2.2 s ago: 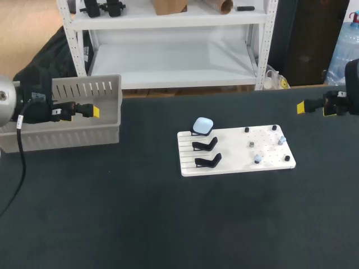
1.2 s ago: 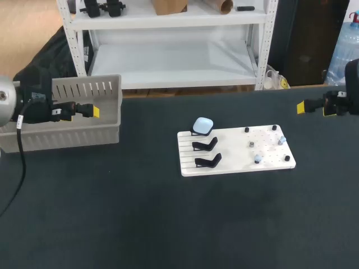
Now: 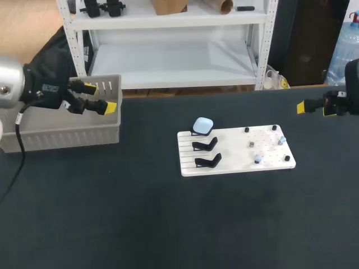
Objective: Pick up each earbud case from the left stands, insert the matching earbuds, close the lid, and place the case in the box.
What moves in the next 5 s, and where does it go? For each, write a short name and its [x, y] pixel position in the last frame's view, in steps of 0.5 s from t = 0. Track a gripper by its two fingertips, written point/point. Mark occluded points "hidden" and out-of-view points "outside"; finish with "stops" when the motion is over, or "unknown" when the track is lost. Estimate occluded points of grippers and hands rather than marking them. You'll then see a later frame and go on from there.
robot's left gripper: [96, 92]/[113, 107] [119, 88]/[128, 110] [148, 97]/[152, 118] [169, 106]/[171, 124] [182, 114]/[183, 126] [191, 119]/[192, 129] [196, 121]/[197, 130] [199, 122]/[199, 130] stops

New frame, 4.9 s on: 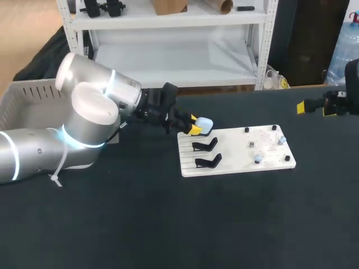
light blue earbud case: [203, 126] [199, 115] [198, 114] [200, 122] [204, 127] [209, 132] [211, 130] stops
robot's left gripper: [200, 125]/[200, 130] [196, 110]/[197, 115] [196, 116]/[196, 122] [195, 120]/[196, 126] [195, 131]/[196, 137] [206, 132]/[207, 138] [209, 130]/[209, 136] stops
robot's right gripper: [300, 110]/[324, 112] [300, 110]/[324, 112] [300, 110]/[324, 112] [300, 110]/[324, 112] [292, 105]/[316, 106] [271, 127]/[292, 122] [254, 141]/[275, 133] [231, 141]/[255, 135] [219, 139]/[244, 133] [216, 138]/[241, 133] [215, 138]/[239, 133]

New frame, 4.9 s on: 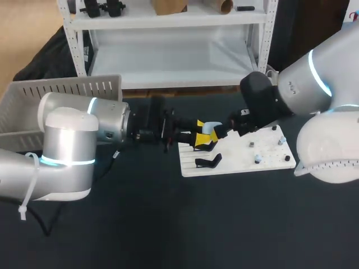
robot's right gripper: [215, 138]/[239, 133] [216, 136]/[240, 131] [217, 128]/[242, 124] [243, 114]/[268, 106] [274, 131]/[302, 115] [276, 139]/[296, 126] [278, 142]/[292, 133] [281, 140]/[291, 134] [282, 142]/[291, 137] [281, 143]/[289, 139] [282, 143]/[287, 141]

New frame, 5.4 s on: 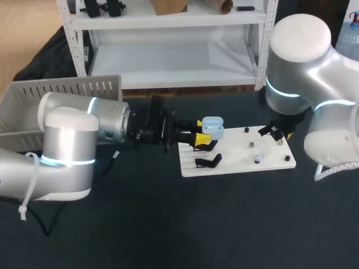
light blue earbud: hidden hidden [255, 123] [234, 121] [224, 123] [217, 123] stops
robot's right gripper: [281, 139]/[286, 136] [275, 129]/[281, 127] [253, 127]/[260, 124] [237, 125]/[243, 123] [218, 128]/[225, 127] [215, 122]/[222, 122] [214, 123]/[220, 124] [213, 122]/[219, 123] [213, 124]/[220, 125] stops

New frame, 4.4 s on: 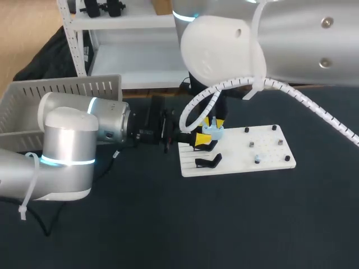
robot's right gripper: [213, 125]/[220, 126] [214, 125]/[220, 126] [216, 125]/[222, 126] [215, 127]/[221, 129] [216, 117]/[228, 119] [245, 133]/[263, 135] [255, 155]/[272, 160] [255, 158]/[268, 164] [254, 158]/[266, 163] stops

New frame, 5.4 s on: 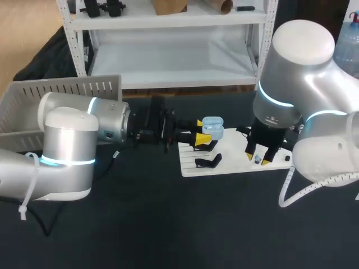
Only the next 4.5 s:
light blue earbud: [258, 158] [258, 158] [260, 155] [270, 150] [255, 132] [234, 131] [230, 127] [222, 123] [215, 122] [211, 124]
robot's right gripper: [254, 159]/[263, 162] [256, 160]/[262, 162] [259, 156]/[264, 158] [268, 152]/[274, 153] [250, 132]/[256, 133] [231, 132]/[238, 133] [225, 128]/[232, 128] [216, 121]/[223, 120] [213, 123]/[219, 123] [207, 125]/[213, 125]

